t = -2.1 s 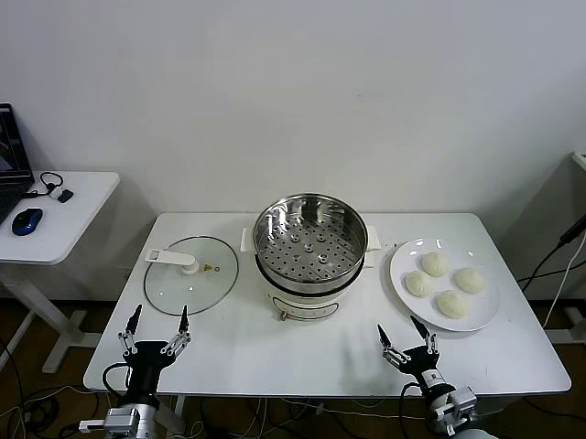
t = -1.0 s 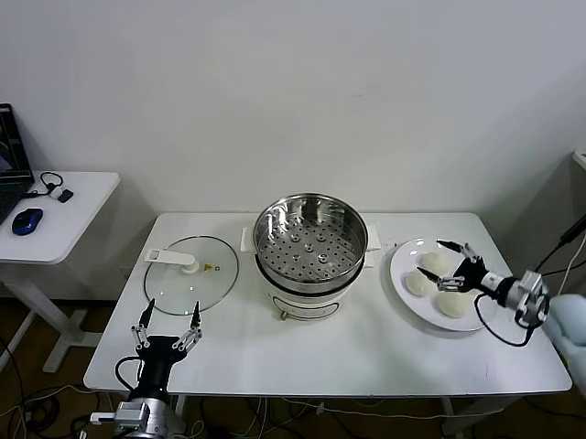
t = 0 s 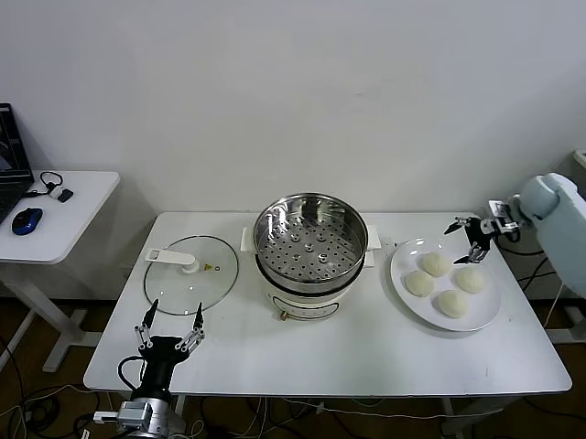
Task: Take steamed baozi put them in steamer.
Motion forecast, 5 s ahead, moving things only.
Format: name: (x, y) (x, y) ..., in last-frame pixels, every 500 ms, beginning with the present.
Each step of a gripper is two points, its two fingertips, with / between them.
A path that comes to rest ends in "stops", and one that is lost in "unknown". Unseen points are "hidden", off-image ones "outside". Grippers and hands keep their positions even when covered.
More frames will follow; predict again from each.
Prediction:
white baozi: (435, 264) (435, 264) (435, 264) (435, 262) (435, 260) (436, 257) (416, 230) (391, 197) (351, 191) (320, 202) (315, 209)
robot's left gripper: (158, 295)/(201, 298) (156, 296)/(200, 300) (157, 298)/(200, 301) (156, 300)/(199, 303) (156, 301)/(200, 304) (155, 302)/(198, 305) (154, 303)/(198, 305) stops
robot's right gripper: (444, 236)/(454, 265) (433, 242)/(445, 269) (428, 249)/(440, 275) (430, 251)/(442, 278) (431, 255)/(441, 278) (431, 248)/(443, 270) (419, 221)/(435, 243) (381, 184)/(402, 205) (326, 183)/(351, 199) (300, 206)/(326, 217) (299, 212)/(325, 221)

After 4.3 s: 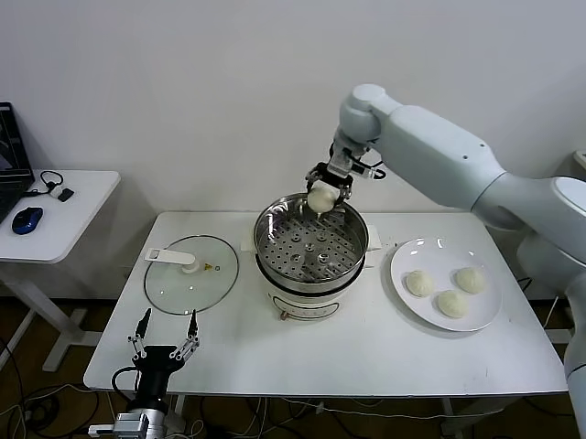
white baozi: (321, 198) (317, 206) (313, 214) (311, 220) stops
robot's left gripper: (151, 304)/(195, 305) (151, 306)/(195, 307) (152, 307)/(195, 308) (152, 308)/(196, 309) (152, 309)/(195, 310) (155, 306)/(199, 307) (162, 301)/(206, 304) (164, 300)/(208, 302) (164, 304)/(207, 307) stops
robot's right gripper: (305, 198)/(332, 211) (297, 210)/(323, 220) (300, 213)/(325, 223) (296, 217)/(324, 228) (299, 212)/(328, 224) (339, 182)/(364, 205) (407, 187)/(423, 216) (414, 232)/(429, 260) (417, 262)/(431, 289) (413, 268)/(426, 295) (411, 272)/(425, 298)

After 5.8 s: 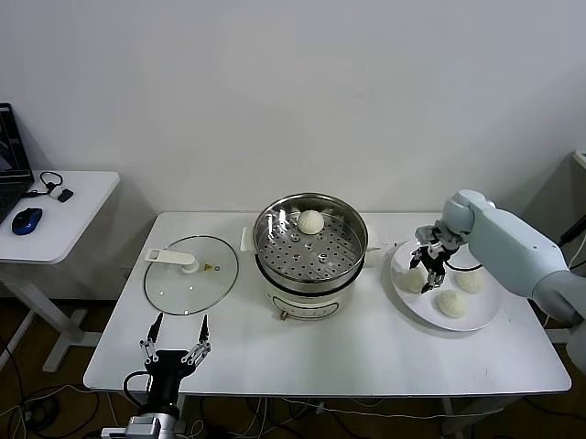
white baozi: (414, 281) (415, 252) (391, 208) (341, 192) (318, 210) (296, 228) (283, 241) stops
robot's right gripper: (410, 271)/(422, 293) (406, 241)/(417, 263) (381, 196)/(392, 219) (332, 188)/(341, 211) (292, 217)/(300, 239) (279, 230)/(287, 251) (279, 235)/(287, 257) (278, 230)/(288, 255) (303, 205)/(317, 231) (369, 198)/(386, 226) (434, 231)/(454, 259)

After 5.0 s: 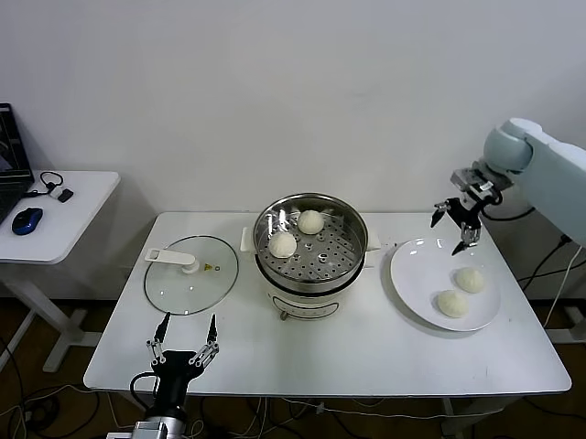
white baozi: (452, 304) (452, 304) (452, 304) (452, 303) (453, 298) (454, 294) (446, 275) (405, 236) (360, 231) (329, 242) (309, 258)
robot's right gripper: (434, 231)/(454, 259) (447, 269)/(467, 297) (446, 287)/(465, 315) (439, 291)/(458, 319) (442, 294)/(460, 320) (445, 293)/(460, 315) (436, 268)/(454, 289) (390, 227)/(414, 246) (341, 223)/(369, 239) (311, 242)/(338, 254) (295, 258)/(322, 267)

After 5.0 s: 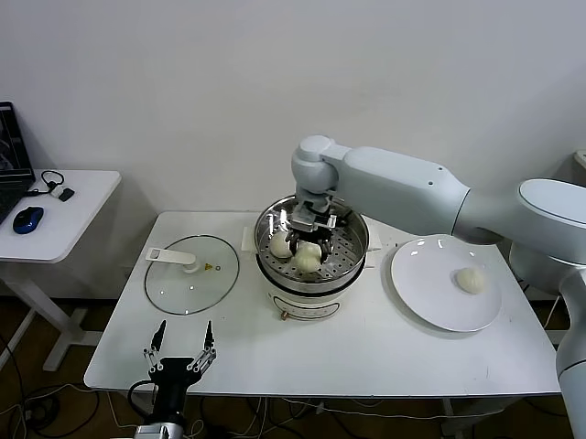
robot's left gripper: (166, 316)/(210, 317) (167, 316)/(211, 316) (168, 315)/(213, 315) (169, 316)/(213, 315) (170, 311)/(214, 311) (174, 309)/(218, 310) (176, 309)/(220, 310) stops
robot's right gripper: (295, 258)/(322, 267) (292, 263)/(319, 271) (292, 267)/(322, 276) (293, 257)/(327, 268) (320, 213)/(351, 233) (396, 196)/(416, 224) (453, 221)/(468, 250) (473, 252)/(487, 281) (471, 264)/(485, 292) (466, 268)/(480, 296) (467, 268)/(481, 296)

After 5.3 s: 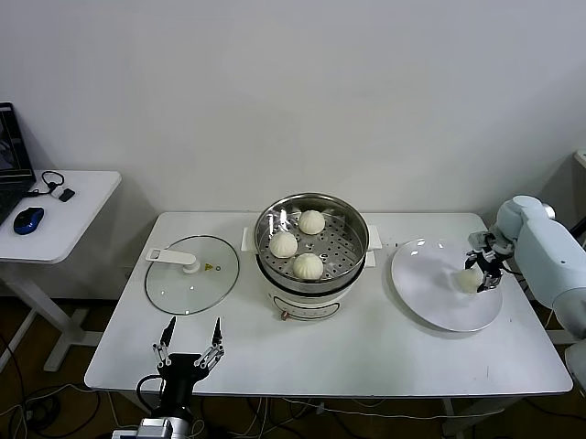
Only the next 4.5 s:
white baozi: (470, 280) (451, 256) (433, 232) (408, 218) (373, 218) (344, 221) (344, 236) (340, 240) stops
robot's left gripper: (176, 313)/(219, 314) (175, 312)/(218, 313) (179, 313)/(222, 314) (188, 312)/(231, 314) (189, 310)/(232, 313) (185, 310)/(228, 311) stops
robot's right gripper: (467, 271)/(478, 294) (467, 266)/(478, 288) (444, 235)/(455, 258) (406, 199)/(417, 222) (366, 189)/(378, 213) (340, 210)/(352, 232) (340, 227)/(351, 248) (337, 231)/(348, 252) (333, 227)/(346, 253) (330, 209)/(343, 236)

